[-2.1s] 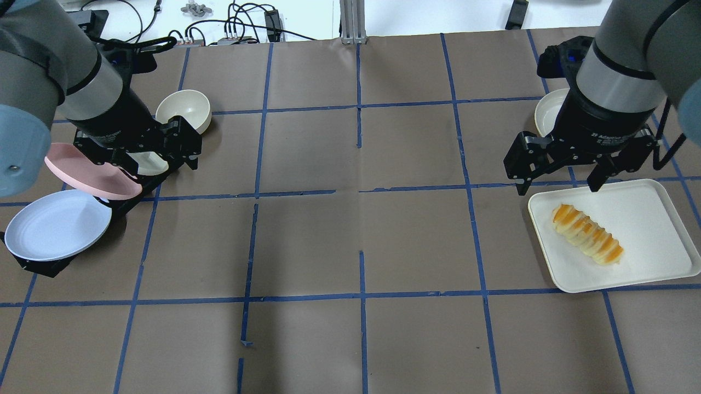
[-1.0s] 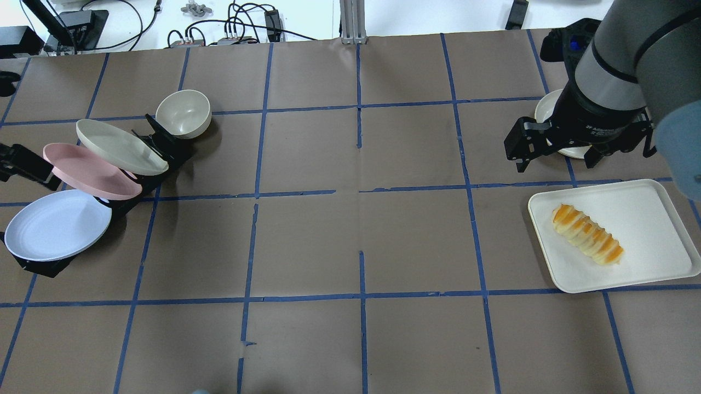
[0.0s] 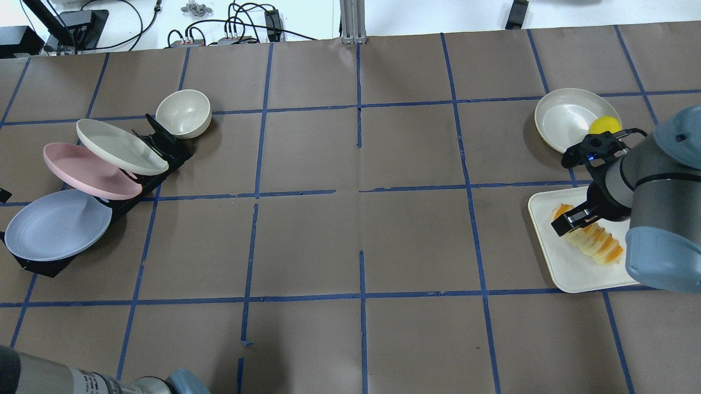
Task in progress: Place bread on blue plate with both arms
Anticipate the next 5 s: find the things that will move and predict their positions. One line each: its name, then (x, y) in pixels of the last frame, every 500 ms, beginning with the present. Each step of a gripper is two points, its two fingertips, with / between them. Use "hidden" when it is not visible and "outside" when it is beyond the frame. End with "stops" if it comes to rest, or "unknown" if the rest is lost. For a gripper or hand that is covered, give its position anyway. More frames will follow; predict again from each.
blue plate: (58, 224) (58, 224) (58, 224) (58, 224) (58, 224) (44, 223) (23, 224) (63, 208) (160, 173) (265, 162) (330, 183)
golden bread roll: (587, 234) (587, 234) (587, 234) (587, 234) (587, 234) (598, 231) (616, 217) (615, 209) (585, 215) (561, 220) (549, 221)
robot's left gripper: outside/(5, 197) (8, 185)/(30, 195) (27, 196)/(47, 205) (35, 202)/(53, 209) (43, 204)/(50, 207) (24, 194)/(25, 195) outside (4, 177)/(6, 177) (113, 146)/(116, 146) (225, 145)/(227, 145) (289, 174)/(291, 174)
robot's right gripper: (559, 229)/(594, 214) (558, 228)/(589, 214) (563, 224)/(593, 209) (566, 227)/(596, 213) (567, 230)/(595, 217) (577, 229)/(583, 227) (601, 209)/(608, 206) (594, 192)/(601, 190) (561, 189)/(569, 189) (540, 197)/(548, 197) (527, 198)/(535, 198)

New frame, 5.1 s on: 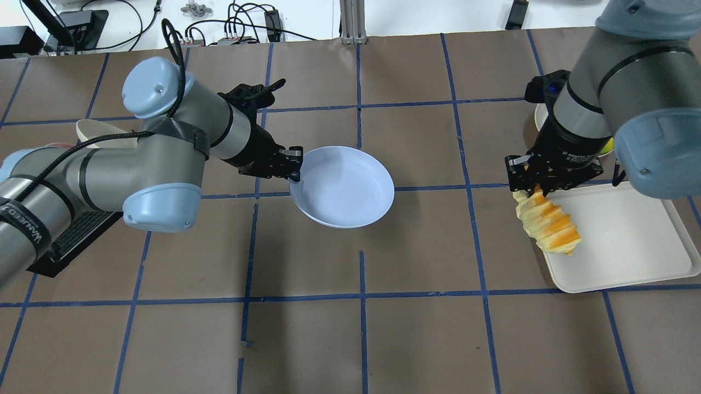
blue plate: (342, 187) (343, 200) (344, 212) stops
golden bread roll: (547, 221) (541, 222) (535, 222) (476, 226) (400, 231) (378, 224) (357, 218) (339, 214) (336, 216) (333, 219) (331, 221)
robot's left gripper: (295, 177)/(297, 177) (295, 184)/(303, 182) (236, 173)/(271, 173) (116, 144)/(165, 154) (88, 156)/(143, 165) (108, 172)/(166, 167) stops
robot's right gripper: (527, 199)/(534, 199) (528, 198)/(535, 198) (525, 199)/(532, 199) (457, 207)/(464, 206) (388, 212)/(395, 211) (352, 192)/(358, 191) (327, 188)/(333, 186) (333, 203)/(339, 202) (333, 206)/(339, 204) (328, 207)/(342, 202) (318, 202)/(355, 191)

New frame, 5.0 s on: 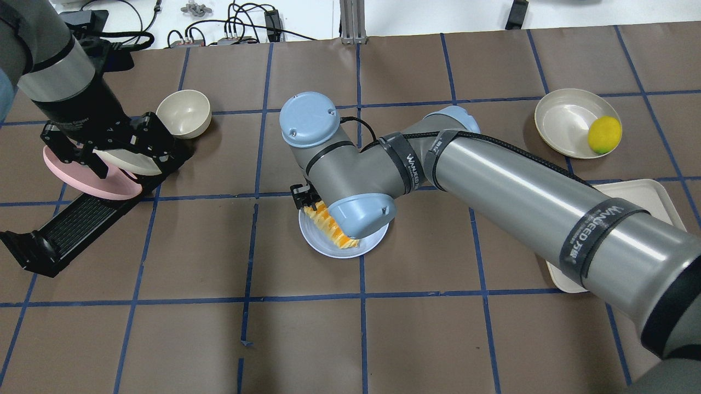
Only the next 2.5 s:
robot's left gripper: (108, 174)/(165, 169) (108, 173)/(164, 170) (109, 175)/(165, 172) (119, 183)/(175, 179) stops
robot's right gripper: (318, 204)/(353, 193) (350, 164)/(394, 152) (449, 96)/(500, 82) (511, 96)/(571, 84) (498, 112)/(560, 114) (505, 111)/(570, 115)

